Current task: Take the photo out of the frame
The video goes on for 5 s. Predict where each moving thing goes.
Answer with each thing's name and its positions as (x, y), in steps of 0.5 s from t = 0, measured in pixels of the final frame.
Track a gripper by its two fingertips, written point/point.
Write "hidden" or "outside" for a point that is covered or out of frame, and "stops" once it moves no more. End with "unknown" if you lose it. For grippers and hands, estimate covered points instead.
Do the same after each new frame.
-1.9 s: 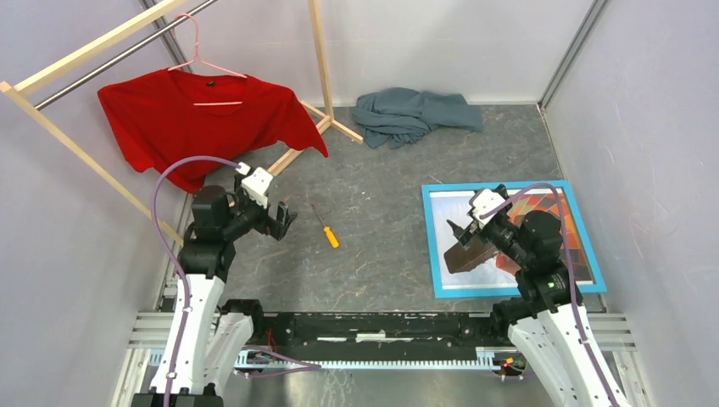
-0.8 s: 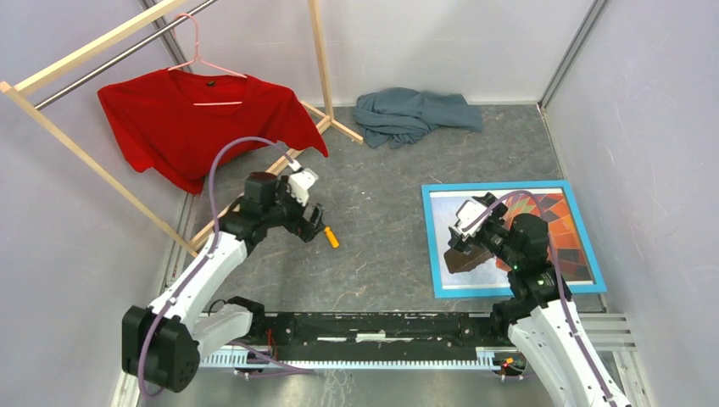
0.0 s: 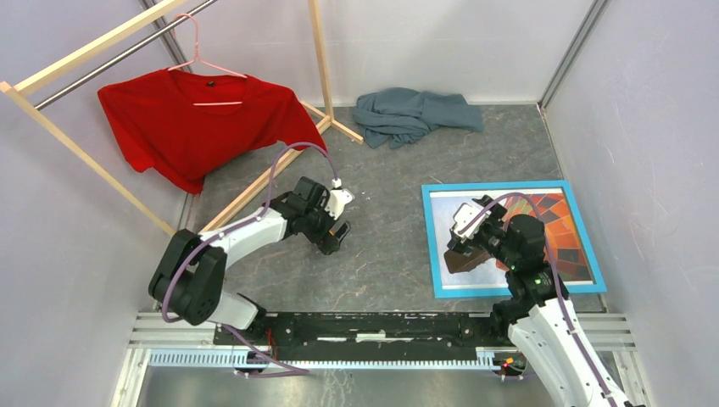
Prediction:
orange-handled screwdriver: (326, 228) hidden (328, 229) (333, 204) (340, 173) hidden hidden hidden hidden hidden (320, 153)
robot's left gripper: (319, 228)/(338, 248) (323, 224)/(342, 242) (326, 227)/(334, 234) (323, 216)/(326, 219) (340, 165)/(343, 168) (324, 153)/(327, 156) (317, 144)/(325, 153) (322, 153)/(336, 170) (319, 187)/(337, 213) (293, 213)/(314, 237) (281, 211)/(305, 232)
robot's right gripper: (450, 228)/(470, 200) (450, 229)/(470, 200) (450, 229)/(471, 200) (450, 230)/(470, 201) (451, 229)/(471, 201) (452, 229)/(472, 201) (452, 229)/(472, 201) (452, 230)/(472, 201) (443, 251)/(452, 219) (452, 283)/(446, 250) (454, 302)/(444, 279)

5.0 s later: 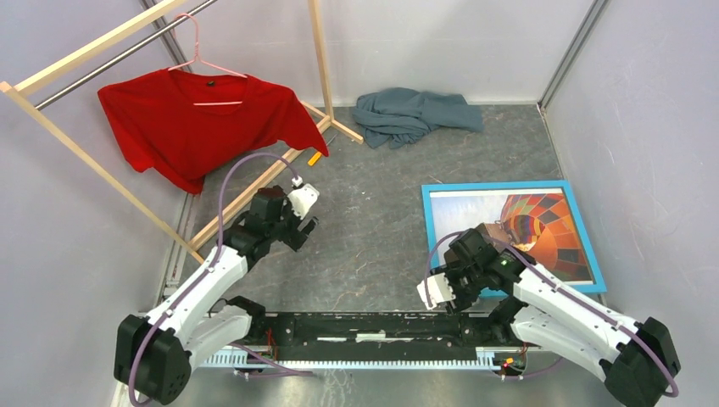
blue picture frame: (512, 238) (506, 232) (487, 218) (466, 214) (458, 213) (457, 214) (456, 213) (454, 211) (452, 206) (445, 202) (432, 190)
robot's left gripper: (280, 211)/(304, 231) (279, 212)/(304, 232) (298, 197)/(318, 222) (342, 196)/(348, 228) (365, 197)/(364, 231) (376, 200)/(373, 233) (386, 193)/(384, 224) (386, 196)/(384, 220) (385, 190)/(384, 213) (383, 185)/(382, 207) (381, 185)/(381, 205)
robot's right gripper: (453, 301)/(443, 280) (445, 290)/(444, 287) (429, 273)/(429, 273) (411, 266)/(411, 265) (413, 268)/(413, 267) (416, 264)/(416, 263) (417, 261)/(417, 261) (418, 259)/(418, 258) (419, 253)/(419, 252) (423, 257)/(412, 228) (431, 239)/(434, 213)

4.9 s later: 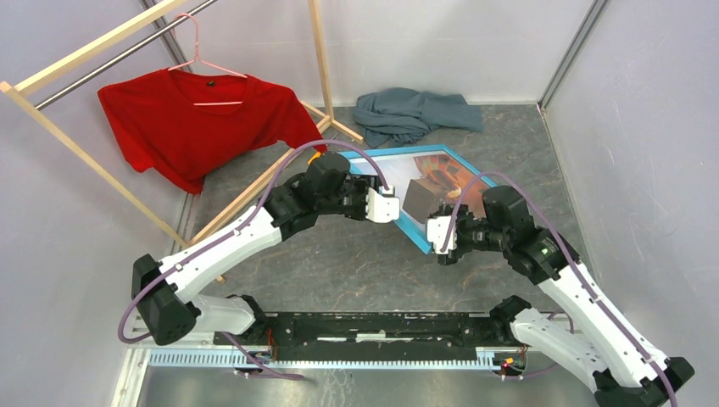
blue picture frame: (434, 192) (424, 179) (433, 172) (442, 164) (451, 158) (455, 160) (449, 167) (436, 172) (435, 166) stops
robot's left gripper: (382, 186)/(382, 206) (381, 172)/(382, 189) (379, 150)/(387, 188) (324, 125)/(347, 158) (297, 161)/(319, 189) (295, 196)/(314, 224) (294, 195)/(315, 222) (295, 196)/(316, 224) (296, 197)/(316, 225) (297, 199)/(317, 226) (308, 197)/(325, 224)
robot's right gripper: (430, 243)/(430, 214) (438, 205)/(440, 197) (440, 195)/(443, 186) (453, 176)/(458, 168) (467, 159)/(474, 152) (467, 149)/(474, 142) (461, 144)/(467, 137) (457, 133)/(463, 127) (471, 117)/(476, 114) (478, 132)/(482, 131) (490, 155)/(494, 155)

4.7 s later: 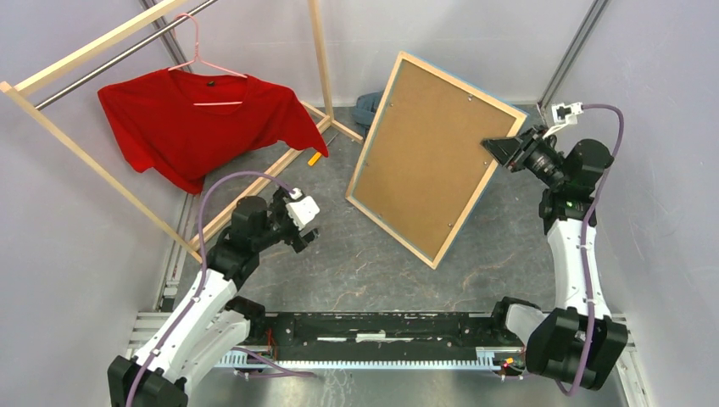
blue picture frame: (434, 159) (435, 163) (437, 167) (438, 170) (438, 171) (435, 178) (431, 194) (427, 211) (423, 222) stops
robot's left gripper: (299, 200)/(318, 227) (325, 173)/(343, 197) (358, 159)/(372, 177) (364, 165)/(376, 180) (359, 174)/(375, 186) (362, 183)/(375, 194) (355, 202)/(368, 212) (353, 211)/(366, 221) (352, 227)/(364, 238) stops
robot's right gripper: (485, 140)/(489, 140) (491, 158)/(495, 158) (494, 163)/(498, 164) (495, 165)/(500, 166) (495, 165)/(499, 167) (494, 167)/(498, 169) (488, 175)/(497, 178) (482, 182)/(492, 187) (478, 191)/(490, 199) (481, 191)/(495, 199) (487, 191)/(503, 198)

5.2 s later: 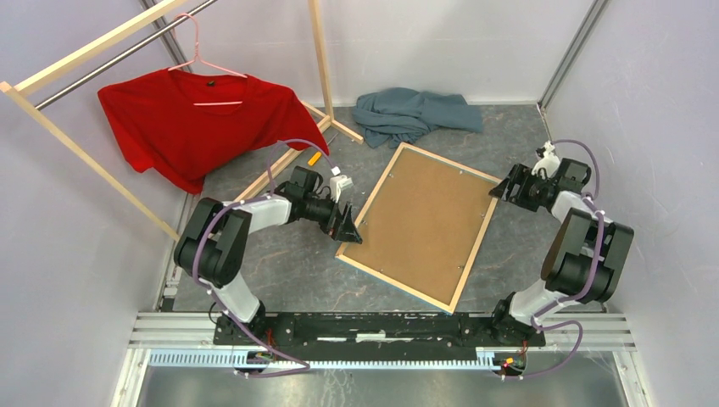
robot's left gripper: (351, 231)/(362, 241) (359, 240)/(367, 253) (357, 249)/(364, 262) (356, 251)/(363, 263) (355, 243)/(363, 258) (342, 204)/(354, 229) (309, 189)/(330, 212) (312, 160)/(333, 177) (313, 152)/(333, 165) (310, 149)/(326, 159) (320, 158)/(323, 160)
robot's right gripper: (491, 192)/(510, 199) (480, 193)/(498, 199) (468, 188)/(484, 190) (456, 185)/(473, 186) (457, 186)/(474, 187) (470, 178)/(492, 170) (477, 175)/(504, 161) stops

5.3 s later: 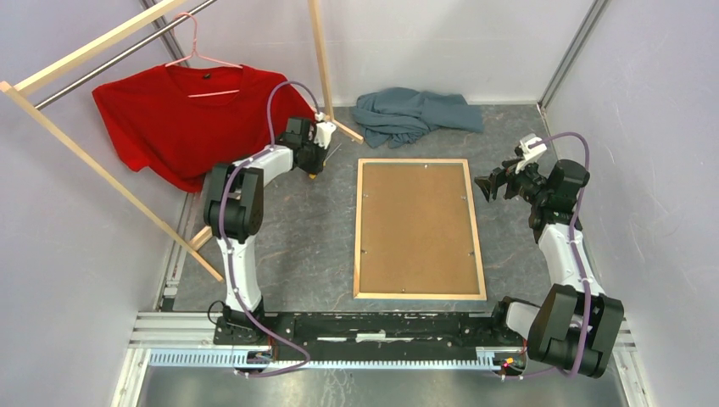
orange-handled screwdriver: (324, 163) (341, 170) (368, 187) (385, 177) (387, 155) (389, 165) (391, 167) (393, 169) (392, 172) (391, 182) (401, 221)
robot's left gripper: (318, 167)/(322, 169) (328, 169)/(331, 171) (359, 195)/(359, 198) (379, 171)/(380, 175) (379, 166)/(379, 169) (385, 176)/(385, 179) (387, 178)/(387, 181) (389, 184)/(389, 186) (389, 182)/(389, 185) (378, 169)/(378, 185) (388, 161)/(389, 184)
robot's right gripper: (476, 178)/(502, 163) (469, 182)/(492, 162) (438, 205)/(450, 175) (409, 206)/(416, 176) (385, 199)/(386, 179) (378, 193)/(376, 179) (369, 202)/(369, 188) (369, 202)/(370, 192) (370, 200)/(370, 197) (378, 211)/(378, 207) (394, 244)/(393, 240)

